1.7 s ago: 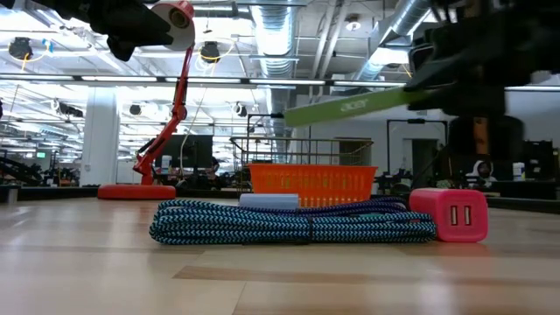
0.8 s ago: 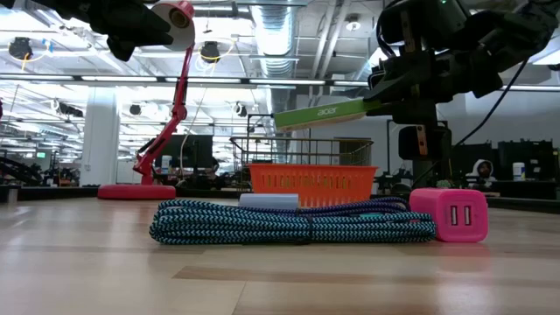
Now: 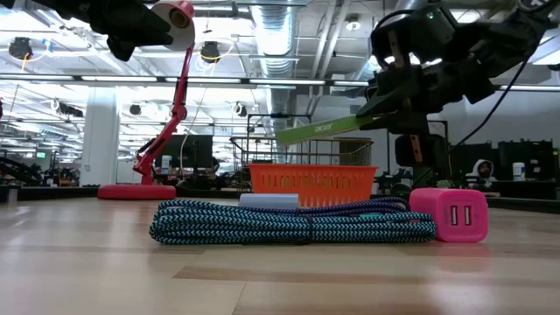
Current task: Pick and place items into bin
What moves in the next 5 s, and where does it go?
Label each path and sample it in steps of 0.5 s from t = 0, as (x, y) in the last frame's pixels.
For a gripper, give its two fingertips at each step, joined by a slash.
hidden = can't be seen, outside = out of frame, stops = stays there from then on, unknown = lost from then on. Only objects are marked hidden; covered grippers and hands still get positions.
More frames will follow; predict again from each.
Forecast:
green Acer box: (326, 129) (333, 136) (330, 142) (326, 147) (323, 153) (322, 157) hidden hidden hidden hidden hidden
robot's left gripper: (174, 40)/(171, 30) (174, 40)/(171, 30) (174, 40)/(171, 30) (174, 40)/(171, 30) (173, 41)/(171, 32) (173, 41)/(171, 32) (173, 41)/(171, 31) (173, 41)/(171, 31) (167, 54)/(165, 46) stops
robot's right gripper: (362, 119)/(363, 126) (368, 126)/(370, 132) (368, 123)/(371, 134) (363, 125)/(366, 136) (357, 130)/(360, 140) (349, 117)/(352, 127) (358, 116)/(361, 127) (383, 104)/(383, 117) (364, 36)/(359, 49) (421, 25)/(412, 40) (504, 61)/(487, 72)

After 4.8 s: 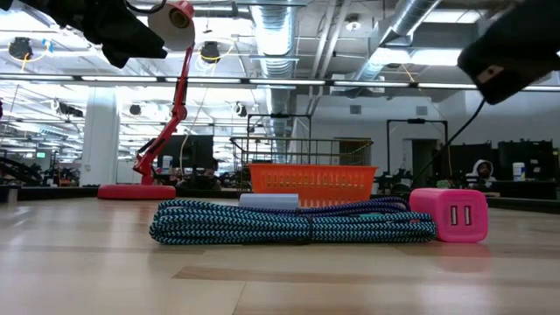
pink USB charger: (449, 215) (449, 215) (449, 215) (446, 215) (444, 214) (439, 214) (429, 213) (419, 201) (398, 145) (345, 90) (326, 110)
robot's left gripper: (167, 54)/(165, 46) (167, 54)/(165, 46) (162, 64)/(159, 57) (155, 76)/(151, 70) stops
robot's right gripper: (487, 41)/(471, 54) (501, 79)/(474, 93) (471, 170)/(434, 175) (461, 185)/(428, 187) (466, 192)/(431, 193) (457, 194)/(428, 194) (441, 194)/(424, 194) (440, 190)/(423, 191) (418, 125)/(404, 133) (353, 79)/(351, 85) (337, 106)/(337, 112)

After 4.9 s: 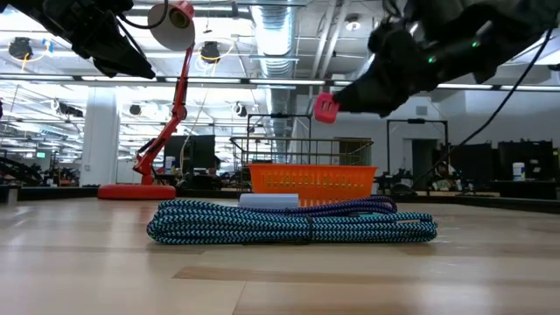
pink USB charger: (326, 108) (329, 122) hidden hidden hidden hidden hidden hidden hidden hidden hidden
robot's left gripper: (155, 76)/(151, 69) (155, 76)/(151, 70) (155, 76)/(151, 69) (155, 76)/(151, 70) (155, 76)/(151, 70) (155, 75)/(152, 69) (157, 73)/(153, 68) (186, 72)/(179, 63) (234, 88)/(221, 73) (275, 127)/(270, 116) (281, 155)/(277, 152)
robot's right gripper: (337, 101)/(337, 107) (339, 114)/(339, 120) (339, 114)/(340, 121) (351, 87)/(348, 99) (496, 106)/(478, 131) (525, 129)/(506, 149) (472, 178)/(467, 188) (482, 188)/(475, 195) (483, 188)/(475, 195) (500, 193)/(488, 198) (527, 194)/(507, 199)

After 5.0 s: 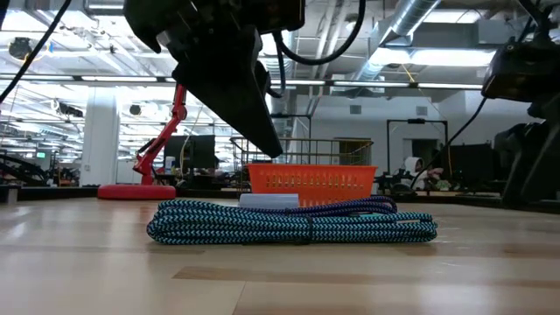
white wall charger: (269, 209) (269, 209) (270, 209) (271, 209) (274, 196) (283, 123) (294, 78) (286, 93) (286, 103) (290, 104) hidden
robot's left gripper: (281, 155)/(277, 152) (283, 158)/(277, 157) (272, 196)/(264, 207) (271, 223)/(261, 239) (288, 197)/(282, 205) (289, 127)/(284, 136) (304, 67)/(303, 76) (284, 95)/(284, 102) (290, 102)/(292, 108) (287, 101)/(291, 109) (284, 64)/(289, 60)
robot's right gripper: (527, 194)/(507, 199) (527, 193)/(507, 199) (527, 194)/(507, 199) (527, 194)/(507, 199) (527, 194)/(507, 199) (527, 194)/(506, 199) (526, 193)/(506, 199) (518, 191)/(499, 196) (518, 191)/(499, 196) (511, 189)/(493, 192) (481, 155)/(465, 164)

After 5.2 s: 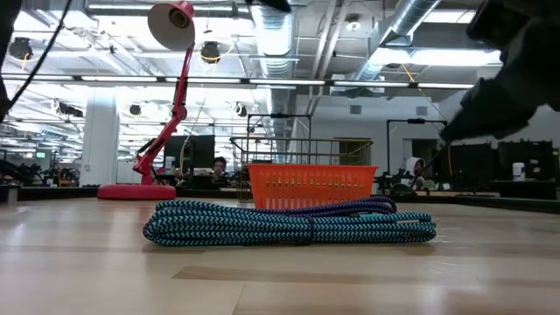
robot's left gripper: (291, 12)/outside (272, 5)/outside (254, 15)/outside (238, 23)/outside (235, 31)/outside (235, 38)/(233, 14) (255, 26)/(258, 4) (276, 20)/(287, 10) (283, 5)/outside (294, 58)/(302, 55) (302, 108)/(307, 109)
robot's right gripper: (459, 119)/(444, 133) (450, 96)/(433, 113) (417, 149)/(404, 157) (402, 150)/(392, 159) (386, 102)/(377, 117) (356, 21)/(358, 33) (378, 40)/(382, 47) (381, 50)/(384, 57) (385, 71)/(391, 71) (387, 77)/(393, 77) (389, 81)/(395, 80)

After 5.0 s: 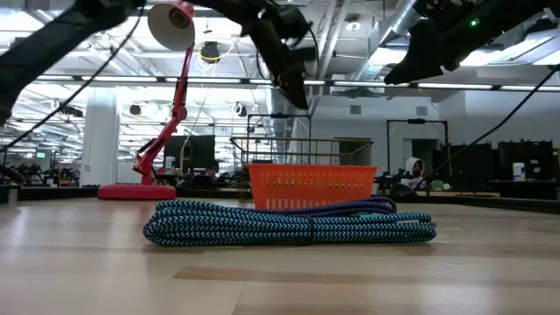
robot's left gripper: (302, 108)/(307, 109) (298, 143)/(297, 145) (296, 153)/(295, 157) (269, 118)/(272, 117) (268, 33)/(268, 10) (235, 66)/(233, 46) (190, 76)/(181, 55) (165, 83)/(152, 60) (158, 89)/(145, 68) (158, 103)/(150, 86) (159, 104)/(152, 86)
robot's right gripper: (389, 81)/(395, 80) (389, 82)/(395, 81) (389, 82)/(396, 81) (389, 82)/(396, 81) (389, 81)/(395, 80) (392, 78)/(401, 76) (408, 67)/(417, 68) (443, 23)/(443, 36) (445, 60)/(444, 73) (441, 83)/(440, 92) (440, 85)/(439, 95)

